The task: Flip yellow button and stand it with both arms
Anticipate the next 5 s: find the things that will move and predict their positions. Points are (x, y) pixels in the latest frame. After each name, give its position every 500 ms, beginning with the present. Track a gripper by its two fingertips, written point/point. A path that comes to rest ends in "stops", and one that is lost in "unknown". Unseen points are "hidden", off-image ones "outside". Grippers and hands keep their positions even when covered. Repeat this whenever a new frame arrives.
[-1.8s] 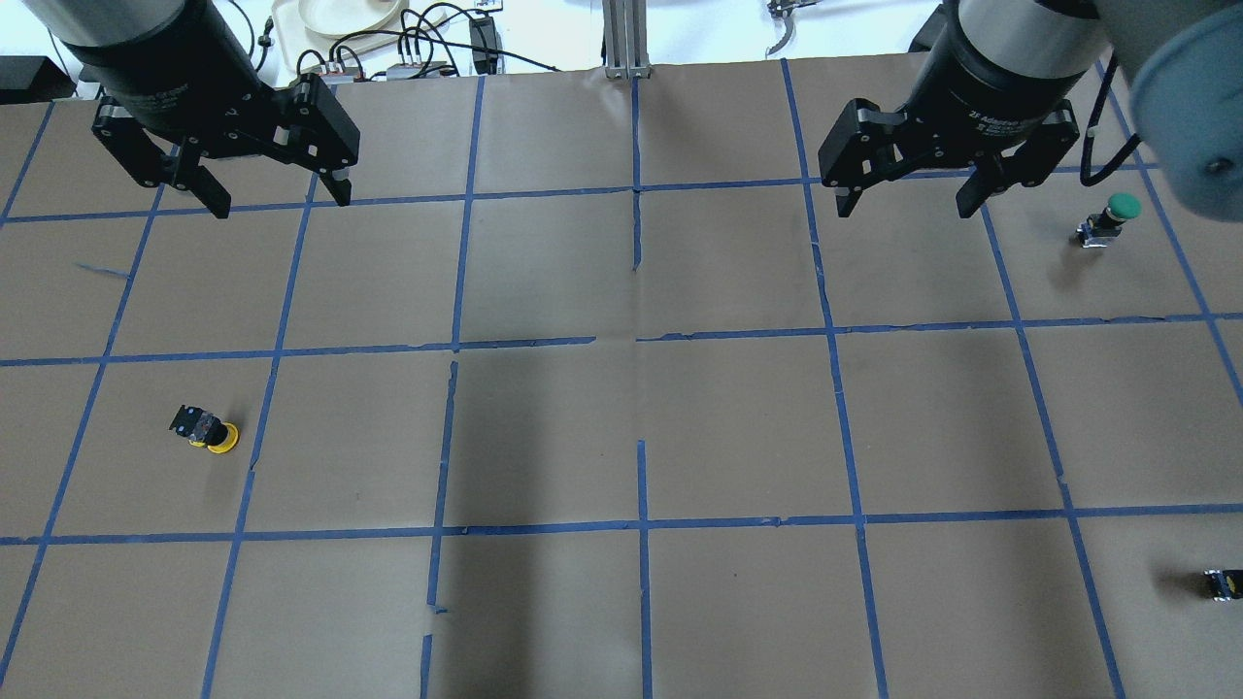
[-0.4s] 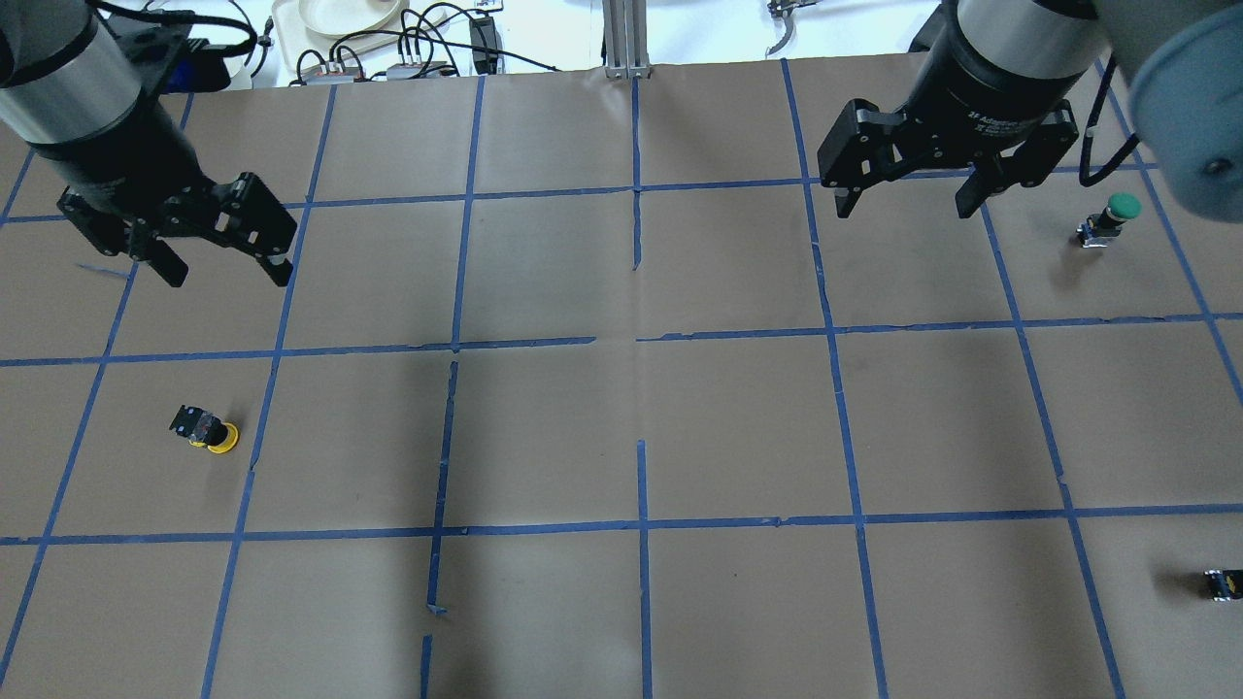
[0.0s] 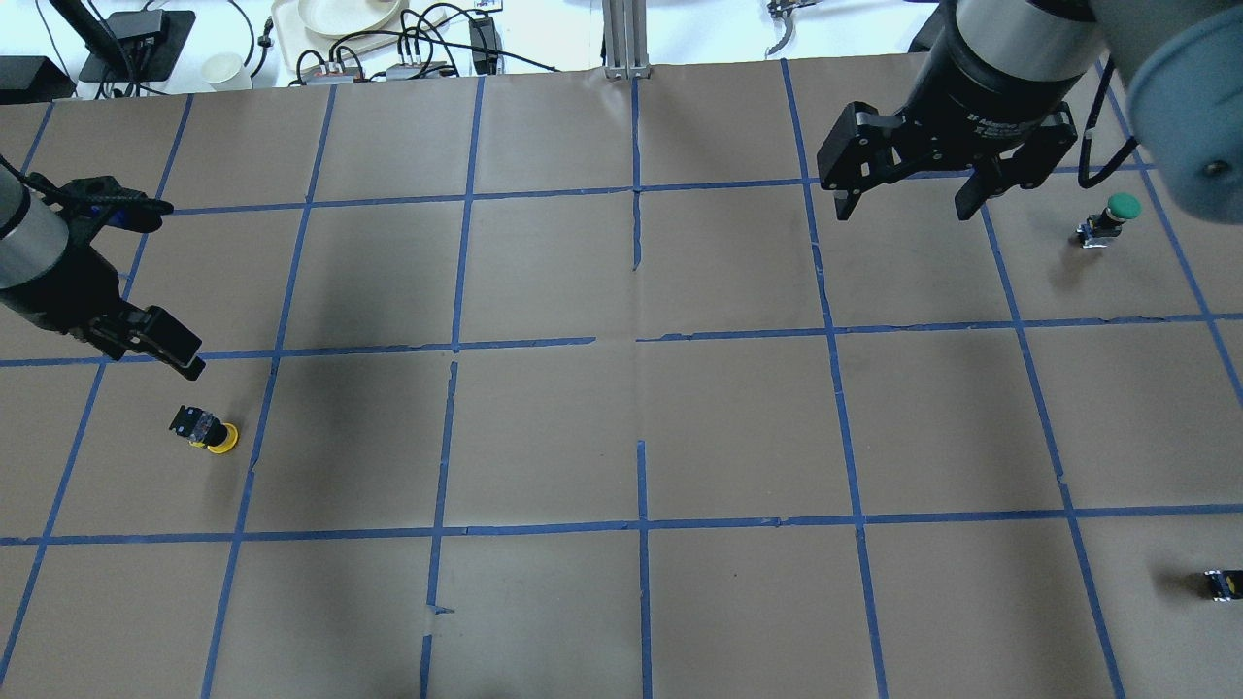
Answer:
yellow push button: (206, 429) (206, 429) (206, 429) (206, 429) (234, 420) (293, 401) (352, 382) (467, 303) (585, 217) (654, 166) (682, 150)
robot's left gripper: (122, 350)/(194, 367) (144, 385)/(202, 413) (158, 396)/(209, 428) (168, 403)/(212, 428) (188, 422)/(207, 431) (219, 389)/(238, 397) (326, 378)/(342, 377) (443, 318)/(448, 301) (572, 237)/(571, 212) (642, 189)/(636, 158) (671, 175)/(663, 141)
robot's right gripper: (845, 210)/(955, 211) (845, 210)/(955, 211) (846, 209)/(956, 210) (848, 202)/(957, 204) (842, 199)/(950, 204) (840, 202)/(948, 209) (880, 198)/(975, 238) (921, 180)/(990, 262) (904, 166)/(952, 288) (803, 119)/(834, 261) (785, 95)/(815, 227)

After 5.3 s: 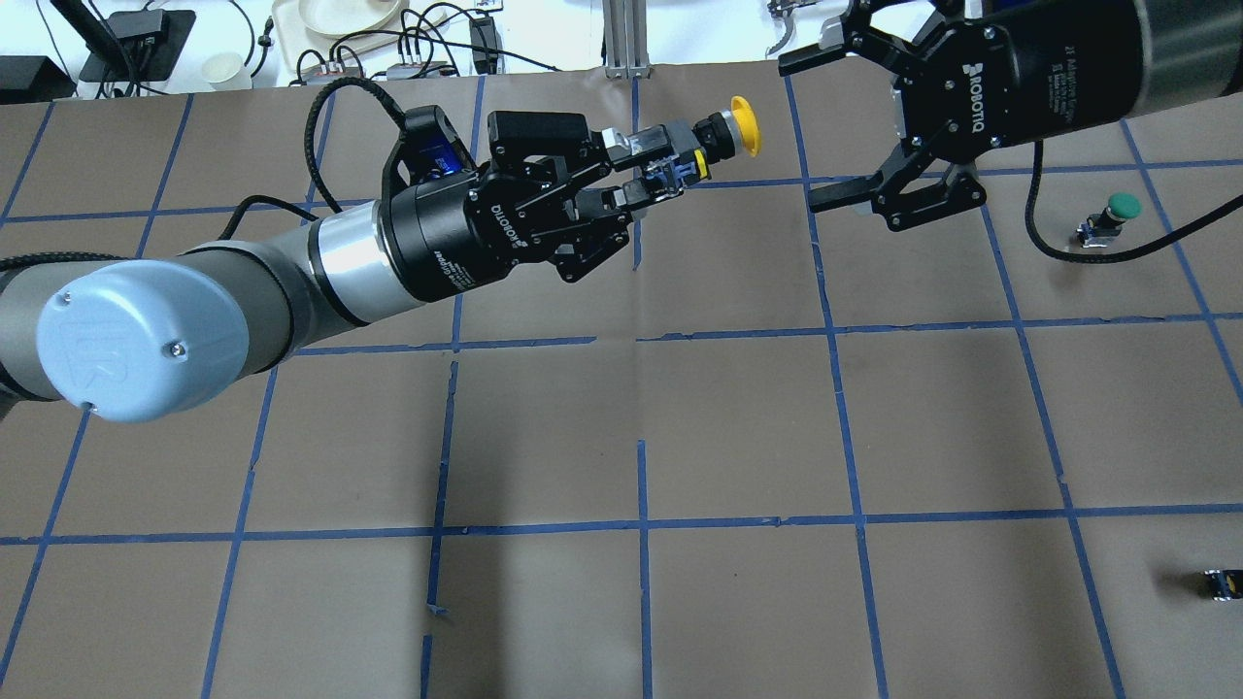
yellow push button: (695, 150) (713, 145) (714, 138) (716, 134) (717, 135) (718, 136) (747, 141) (882, 205) (1017, 283) (1093, 307) (1156, 318)
robot's left gripper: (683, 177)/(675, 142) (701, 172)/(692, 136) (702, 166)/(693, 129) (702, 162)/(693, 125) (703, 162)/(694, 125) (704, 165)/(691, 113) (671, 200)/(647, 93) (555, 252)/(548, 163) (472, 299)/(485, 237) (409, 292)/(448, 249) (365, 273)/(431, 247)
robot's right gripper: (775, 76)/(803, 201) (725, 95)/(763, 213) (722, 79)/(761, 200) (722, 67)/(758, 181) (718, 101)/(736, 156) (720, 97)/(737, 152) (742, 101)/(760, 153) (880, 166)/(907, 202) (1009, 262)/(1048, 277) (1123, 297)/(1164, 309) (1195, 308)/(1235, 323)

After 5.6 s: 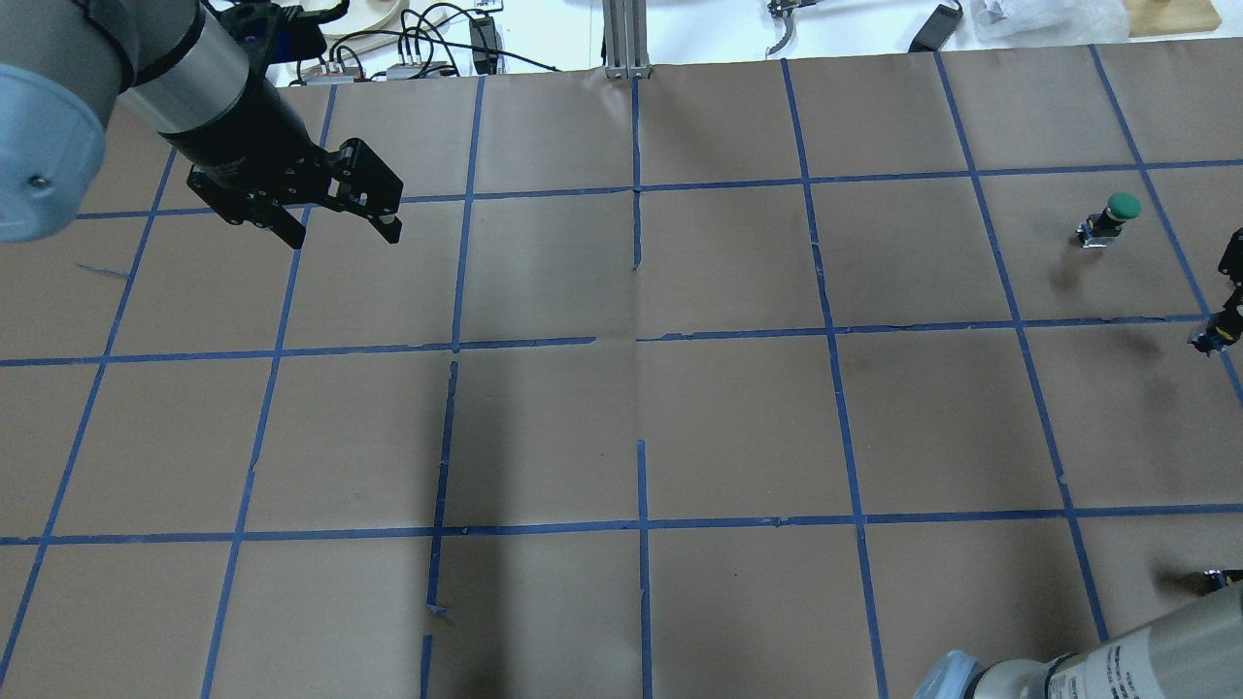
yellow push button: (1227, 330) (1209, 355) (1191, 380) (1183, 390) (1187, 392) stops
robot's left gripper: (308, 242)/(396, 236) (280, 218)/(376, 217) (250, 216)/(351, 218) (249, 217)/(350, 219) (248, 209)/(350, 207) (249, 211)/(351, 207) (239, 210)/(342, 209) stops
robot's right gripper: (1230, 308)/outside (1211, 336)/(1234, 365) (1199, 365)/(1219, 395) (1191, 374)/(1210, 403) (1217, 370)/(1241, 406) (1226, 331)/outside (1236, 248)/outside (1137, 181)/(1236, 236) (957, 186)/(1063, 204) (799, 239)/(902, 234) (789, 232)/(889, 223)

